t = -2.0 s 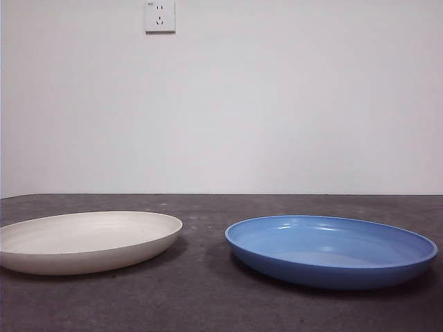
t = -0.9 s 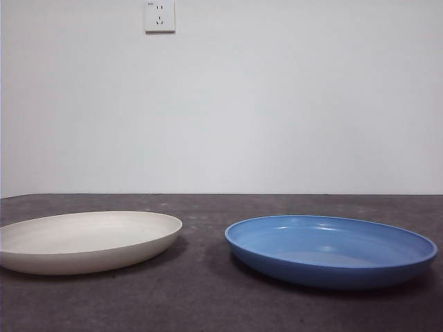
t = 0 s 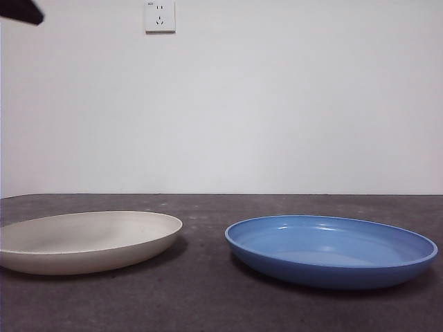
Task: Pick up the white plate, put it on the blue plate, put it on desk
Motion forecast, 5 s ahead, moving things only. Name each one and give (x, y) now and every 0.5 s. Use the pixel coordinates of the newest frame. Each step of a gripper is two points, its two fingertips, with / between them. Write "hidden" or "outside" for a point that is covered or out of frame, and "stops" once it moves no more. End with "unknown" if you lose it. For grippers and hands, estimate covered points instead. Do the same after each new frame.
left gripper: (41, 21)/(87, 0) (78, 5)/(123, 0) (64, 24)/(113, 0) (54, 42)/(105, 0) (18, 78)/(79, 12) (0, 123)/(60, 65) (0, 191)/(50, 143) (0, 225)/(55, 181) (0, 237)/(57, 197) (0, 246)/(51, 210) (0, 248)/(30, 232)

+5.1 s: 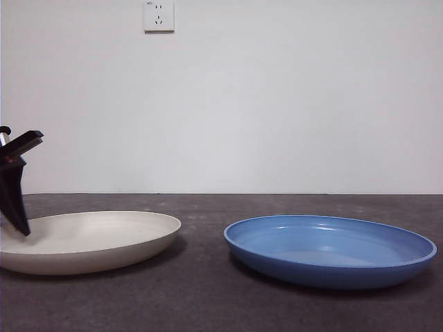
white plate: (84, 242) (90, 235) (122, 198) (217, 154) (302, 148) (325, 186) (336, 227) (333, 235) (334, 235) (327, 236) (327, 237)
left gripper: (0, 248)/(27, 234) (14, 240)/(22, 235) (42, 196)/(52, 192) (130, 154)/(140, 148) (200, 156)/(210, 145) (225, 188)/(233, 179) (233, 219)/(243, 213) (233, 223)/(243, 222) (235, 221)/(247, 221) (218, 208)/(281, 179) (201, 160)/(268, 123)

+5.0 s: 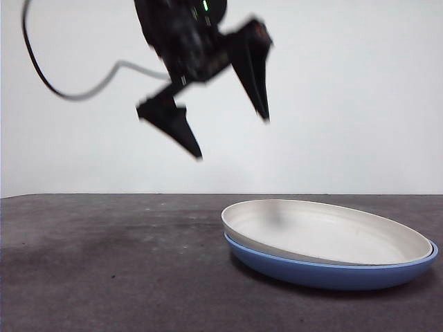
white plate: (327, 237) (327, 237) (327, 237) (327, 237) (327, 237) (327, 237) (327, 237) (327, 237) (327, 237) (320, 237) (314, 233)
blue plate: (331, 252) (331, 252) (331, 252) (331, 252) (331, 252) (331, 252) (331, 252) (331, 252) (331, 252) (324, 252) (319, 247)
right gripper: outside outside outside outside (397, 73)/(442, 107) (367, 169)/(441, 201) (351, 203)/(420, 234) (347, 211)/(409, 237) (350, 210)/(403, 233) (372, 237)/(402, 245) (384, 234)/(398, 233)

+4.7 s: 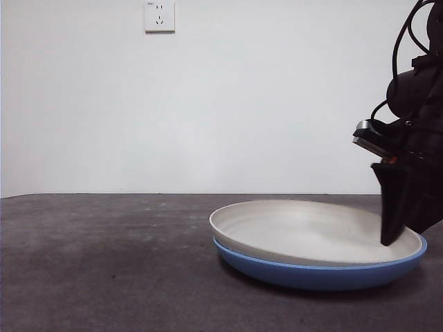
white plate: (316, 237) (312, 231) (246, 177) (219, 208) (208, 227) (209, 231) stops
blue plate: (320, 252) (319, 245) (251, 191) (224, 221) (212, 239) (213, 245) stops
right gripper: (385, 245)/(399, 245) (383, 227)/(397, 225) (318, 176)/(330, 174) (294, 205)/(305, 203) (282, 225)/(294, 223) (280, 215)/(323, 229) (302, 129)/(369, 153) outside outside outside outside

